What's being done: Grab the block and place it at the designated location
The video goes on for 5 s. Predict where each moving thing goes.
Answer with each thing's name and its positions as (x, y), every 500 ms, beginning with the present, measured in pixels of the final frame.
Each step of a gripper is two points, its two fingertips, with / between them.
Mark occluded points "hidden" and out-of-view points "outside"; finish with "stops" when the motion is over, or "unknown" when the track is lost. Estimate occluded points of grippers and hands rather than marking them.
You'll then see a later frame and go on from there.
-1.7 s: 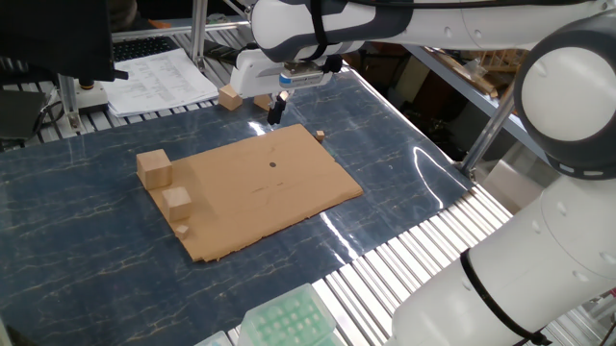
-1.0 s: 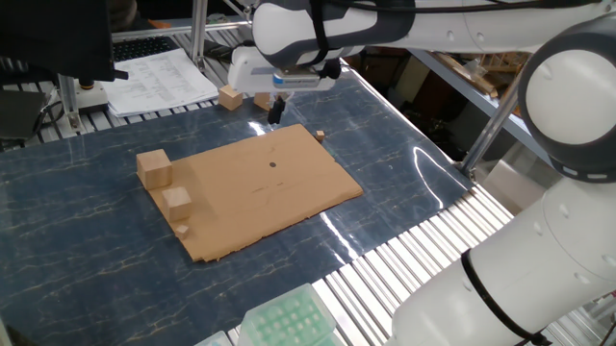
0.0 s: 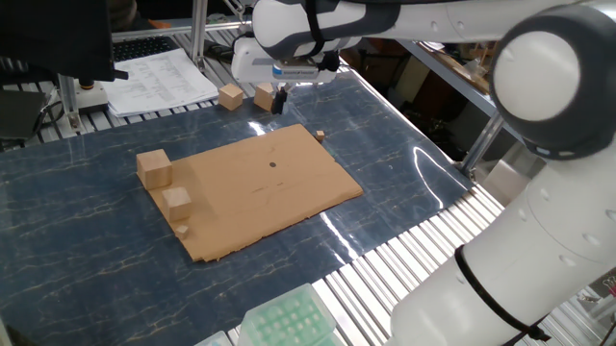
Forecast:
robot gripper: (273, 113)/(279, 113) (277, 112)/(282, 113) (280, 112)/(285, 112) (281, 112)/(286, 112) (281, 112)/(286, 113) (281, 112)/(286, 113) (281, 112)/(286, 113) (280, 111)/(285, 112) (282, 110)/(287, 111) (287, 109)/(292, 110) (295, 109)/(300, 109)

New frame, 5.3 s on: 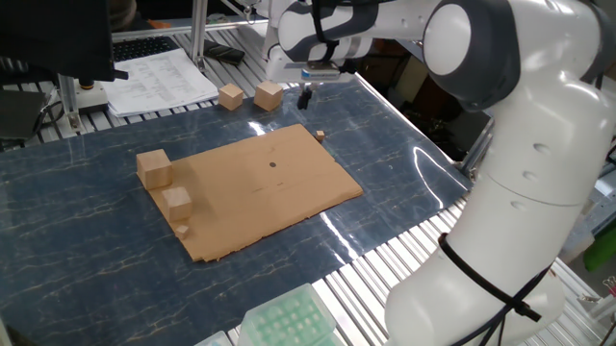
robot gripper: (299, 109)/(304, 109) (305, 110)/(310, 110) (305, 111)/(310, 111) (305, 111)/(311, 111) (305, 111)/(311, 111) (306, 110)/(312, 111) (306, 110)/(313, 111) (306, 110)/(314, 111) (299, 109)/(321, 111) (292, 108)/(327, 112) (294, 108)/(329, 112)

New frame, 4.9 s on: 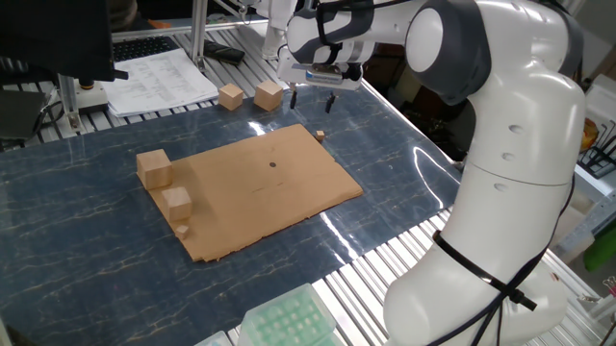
robot gripper: (292, 108)/(327, 112) (304, 108)/(338, 111) (320, 107)/(352, 108) (326, 110)/(356, 111) (322, 112)/(353, 115) (317, 115)/(348, 118) (310, 118)/(341, 122) (309, 119)/(340, 123) (310, 120)/(342, 125) stops

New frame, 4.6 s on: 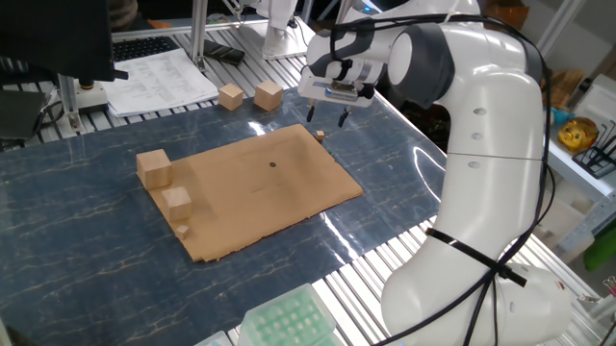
robot gripper: (308, 121)/(340, 126) (308, 124)/(337, 128) (308, 127)/(335, 131) (309, 130)/(333, 133) (309, 133)/(331, 136) (314, 134)/(326, 136) (315, 135)/(324, 136) (316, 134)/(326, 135) (319, 130)/(329, 131) (313, 131)/(324, 132) (305, 133)/(315, 134)

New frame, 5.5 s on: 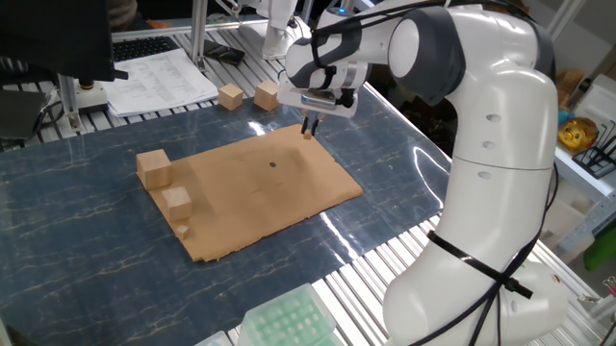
small wooden cube: (307, 136) (308, 136) (309, 135) (302, 138) (295, 146) (286, 152) (275, 158) stops
robot gripper: (302, 134)/(313, 135) (303, 134)/(313, 135) (304, 133)/(314, 134) (297, 136)/(308, 137) (290, 144)/(299, 146) (281, 149)/(291, 151) (271, 155)/(281, 157) stops

